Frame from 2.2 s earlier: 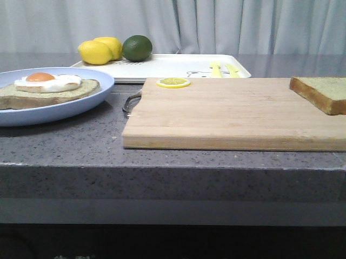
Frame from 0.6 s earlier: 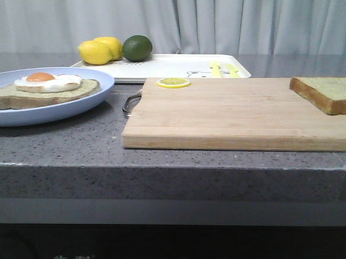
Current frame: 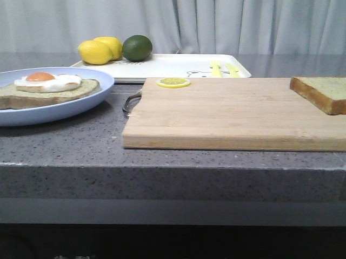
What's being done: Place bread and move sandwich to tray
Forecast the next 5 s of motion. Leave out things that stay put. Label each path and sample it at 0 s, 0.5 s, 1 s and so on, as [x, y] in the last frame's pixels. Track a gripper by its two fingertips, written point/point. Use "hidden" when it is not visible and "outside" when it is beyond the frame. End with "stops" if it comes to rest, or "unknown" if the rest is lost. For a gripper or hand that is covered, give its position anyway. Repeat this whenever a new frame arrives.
plain bread slice: [330, 94] [330, 94] [330, 94] [330, 94] [330, 94] [330, 94] [328, 94] [327, 86] [301, 49] hidden [49, 24]

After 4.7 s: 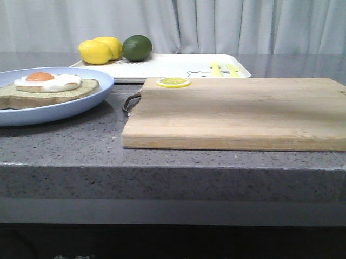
plain bread slice: hidden [49, 24] [36, 42] [30, 56] [34, 60] [41, 64] [47, 71] stops
right gripper: outside outside [55, 20]/[66, 32] [53, 28]/[63, 40] [49, 34]/[63, 51] [45, 39]/[72, 63] [71, 46]/[104, 63] outside outside outside outside

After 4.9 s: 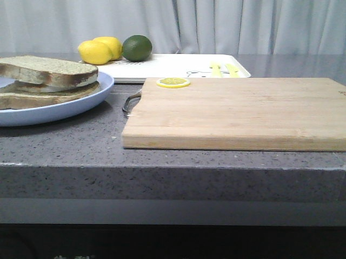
plain bread slice: [47, 71] [47, 71] [47, 71] [47, 71] [47, 71] [47, 71] [50, 67] [60, 39] [91, 10] [113, 30] [127, 42]
blue plate: [44, 97] [44, 97] [44, 97] [44, 97] [44, 97] [46, 97] [49, 94] [59, 67] [86, 35] [111, 51] [123, 62]
bread slice with fried egg: [47, 92] [47, 92] [47, 92] [47, 92] [47, 92] [48, 92] [51, 89] [62, 62] [94, 31] [117, 46] [129, 57]
left gripper: outside outside outside outside outside outside outside outside [39, 29]/[33, 37] [67, 51]/[62, 59] [84, 57]/[74, 67]

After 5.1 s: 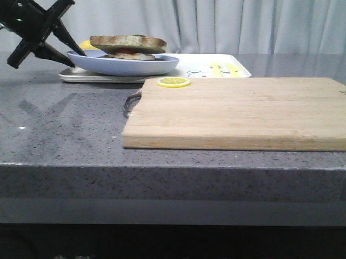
left gripper: [86, 56]/[75, 67] [69, 19]/[50, 29] outside outside outside outside outside outside outside outside outside

